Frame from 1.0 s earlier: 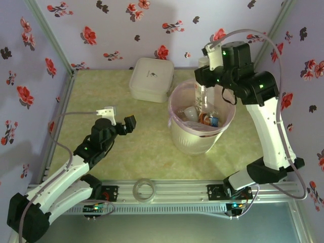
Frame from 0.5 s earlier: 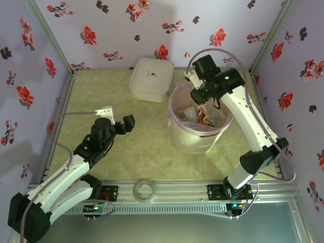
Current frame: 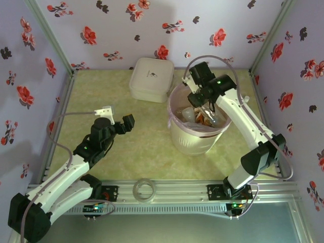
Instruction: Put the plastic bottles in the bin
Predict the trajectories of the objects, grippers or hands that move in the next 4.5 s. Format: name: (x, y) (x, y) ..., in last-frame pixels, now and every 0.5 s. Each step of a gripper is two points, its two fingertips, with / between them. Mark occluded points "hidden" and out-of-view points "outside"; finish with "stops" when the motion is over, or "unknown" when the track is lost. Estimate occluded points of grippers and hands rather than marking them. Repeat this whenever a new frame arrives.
robot's left gripper: (112, 117)/(130, 114) (111, 117)/(129, 115) (111, 118)/(129, 115) (107, 112)/(125, 109) (81, 114)/(100, 109) (82, 120)/(101, 116) (83, 117)/(101, 114) (85, 114)/(103, 111) (89, 114)/(106, 112) (88, 113)/(106, 111)
robot's right gripper: (194, 101)/(199, 96) (191, 101)/(198, 96) (190, 99)/(201, 92) (204, 82)/(227, 76) (237, 90)/(258, 97) (235, 112)/(253, 121) (230, 118)/(247, 126) (229, 110)/(245, 118) (225, 112)/(242, 118) (222, 111)/(239, 115)

